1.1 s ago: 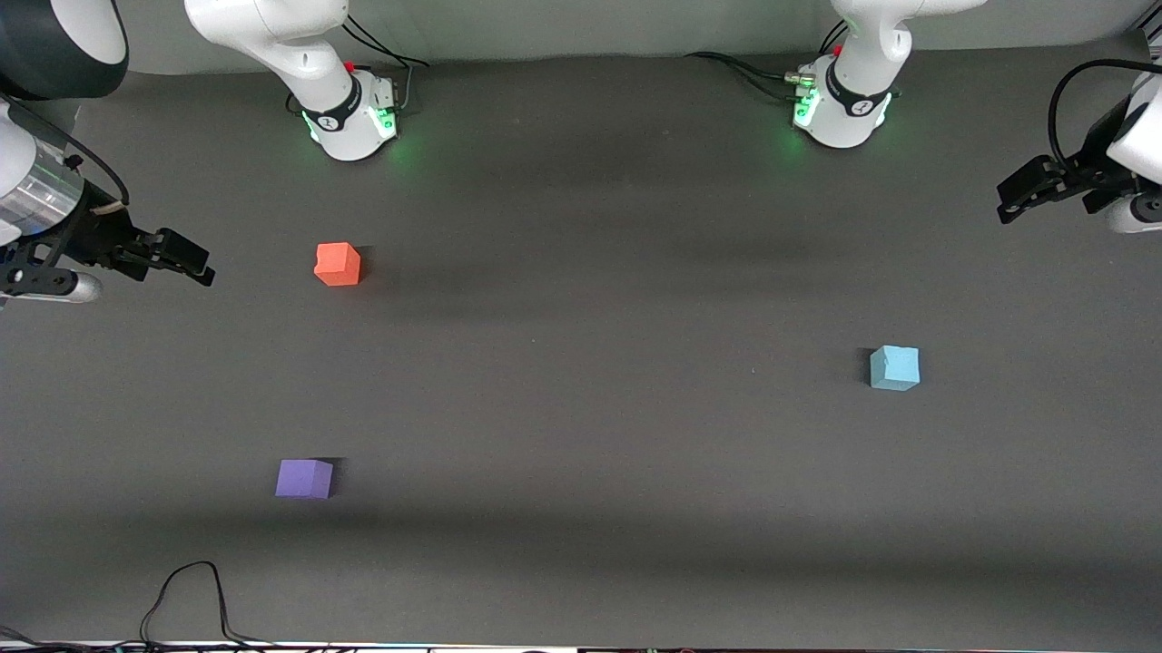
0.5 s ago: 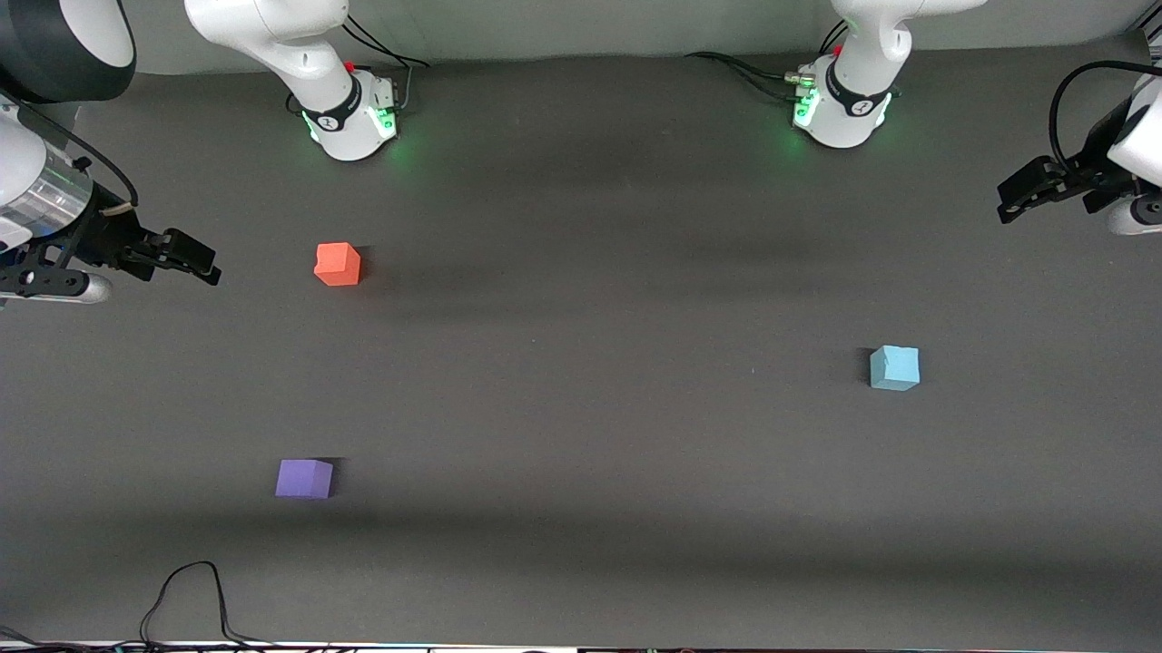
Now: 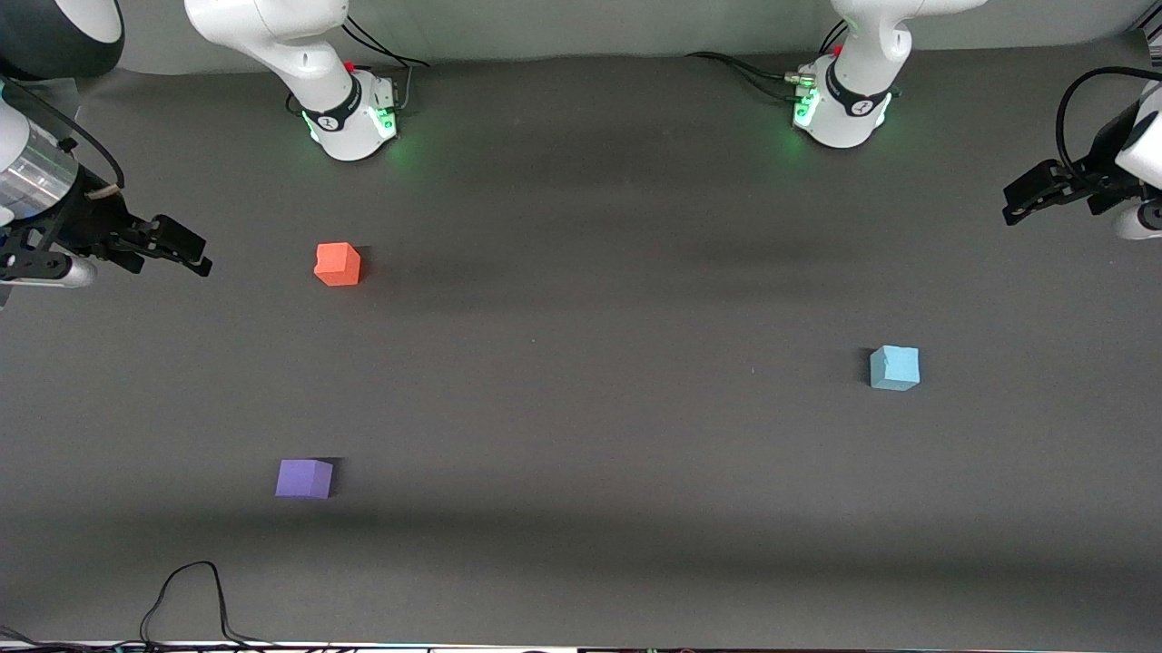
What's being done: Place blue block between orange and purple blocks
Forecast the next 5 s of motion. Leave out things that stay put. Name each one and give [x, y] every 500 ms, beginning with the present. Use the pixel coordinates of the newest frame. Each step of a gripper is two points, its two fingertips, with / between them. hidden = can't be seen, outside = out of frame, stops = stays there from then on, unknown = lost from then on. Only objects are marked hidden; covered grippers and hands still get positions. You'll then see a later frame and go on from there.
light blue block: [895, 368] [895, 368] [895, 368] [895, 368] [895, 368] [948, 316] [980, 263] hidden hidden [548, 330] hidden
robot's left gripper: [1011, 218]/[1089, 208] [969, 256]/[1037, 249] [902, 328]/[956, 324] [867, 359]/[915, 360] [871, 362]/[904, 364] [930, 305]/[963, 307] [967, 244]/[1007, 245] [714, 265]/[750, 257] [543, 307]/[570, 297] [531, 330]/[556, 322] [547, 349]/[593, 331]
robot's right gripper: [144, 267]/[205, 270] [136, 256]/[199, 259] [151, 265]/[212, 268] [159, 271]/[220, 275] [162, 274]/[222, 277] [167, 273]/[228, 275] [169, 273]/[230, 274] [166, 270]/[227, 272] [167, 271]/[228, 272] [169, 271]/[230, 272] [189, 270]/[251, 268]

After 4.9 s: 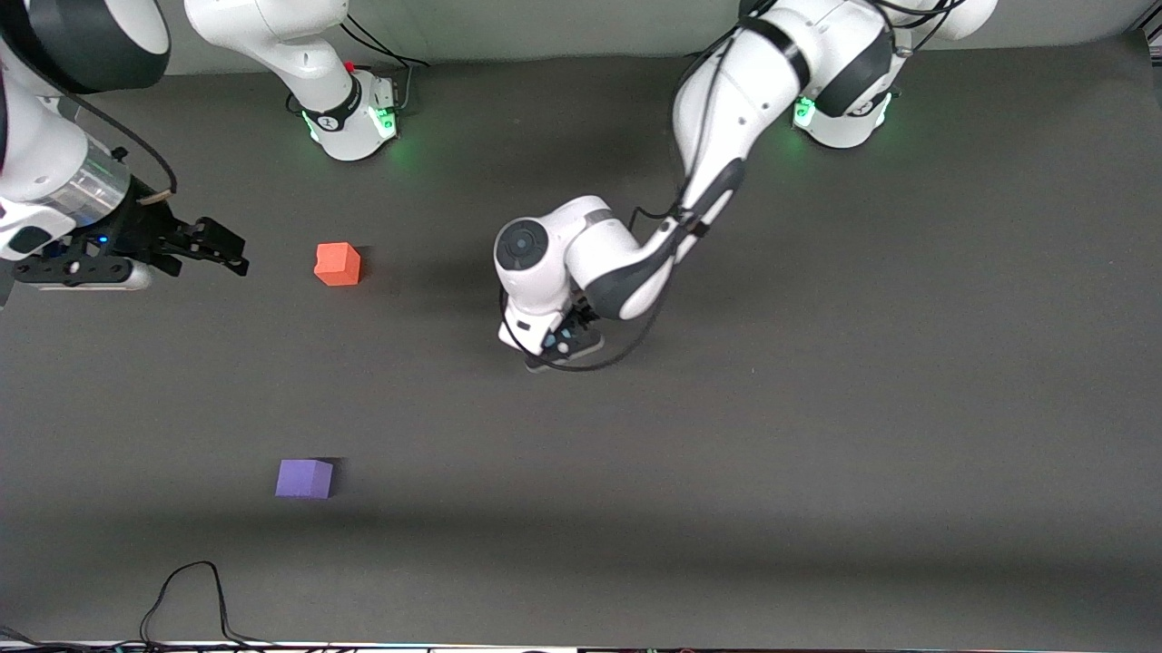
light blue block: hidden [548, 330] [548, 330] [548, 330] [540, 336] [472, 350] [348, 361] [316, 368] stops
robot's left gripper: [537, 345]/[581, 327] [686, 353]/[748, 335] [895, 336]/[962, 324] [941, 306]/[1009, 293] [1009, 284]/[1082, 272] [1001, 281]/[1075, 270] [992, 281]/[1067, 271] [1000, 276]/[1076, 265] [989, 273]/[1068, 263] [997, 264]/[1077, 251] [1018, 226]/[1098, 214]
robot's right gripper: [182, 270]/[243, 270] [300, 287]/[363, 271] [477, 341]/[530, 317] [537, 351]/[581, 330] [531, 347]/[565, 332] [482, 359]/[510, 352] [302, 373]/[332, 368] [306, 378]/[333, 375] [294, 378]/[338, 375] [210, 332]/[265, 328] [136, 270]/[200, 262]

